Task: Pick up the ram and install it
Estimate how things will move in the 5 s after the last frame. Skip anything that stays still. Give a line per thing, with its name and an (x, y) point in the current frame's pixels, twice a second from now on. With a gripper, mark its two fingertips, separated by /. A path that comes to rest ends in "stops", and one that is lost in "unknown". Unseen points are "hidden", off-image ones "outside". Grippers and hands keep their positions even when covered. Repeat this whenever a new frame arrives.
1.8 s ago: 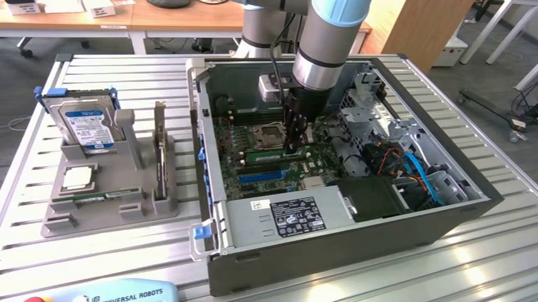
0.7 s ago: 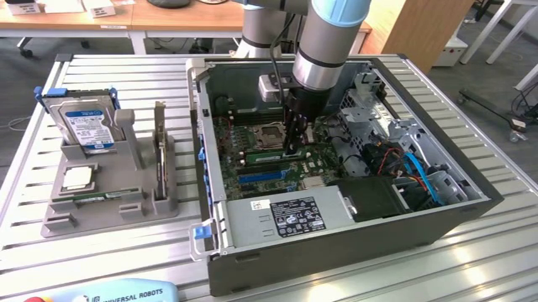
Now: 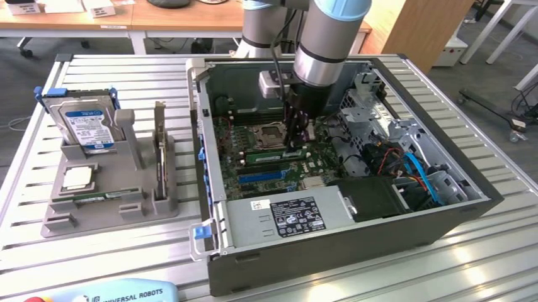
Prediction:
gripper: (288, 146)/(290, 152) (289, 142)/(291, 148) (290, 138)/(292, 144) (291, 136)/(293, 141) stops

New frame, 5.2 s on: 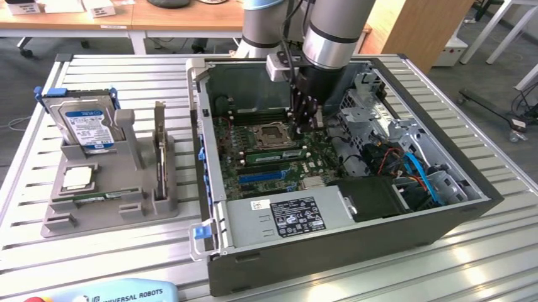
gripper: (296, 138)/(296, 138) (302, 137)/(302, 138) (306, 137)/(306, 137) (307, 137)/(307, 137) (306, 138)/(307, 138) (306, 139)/(306, 139) stops

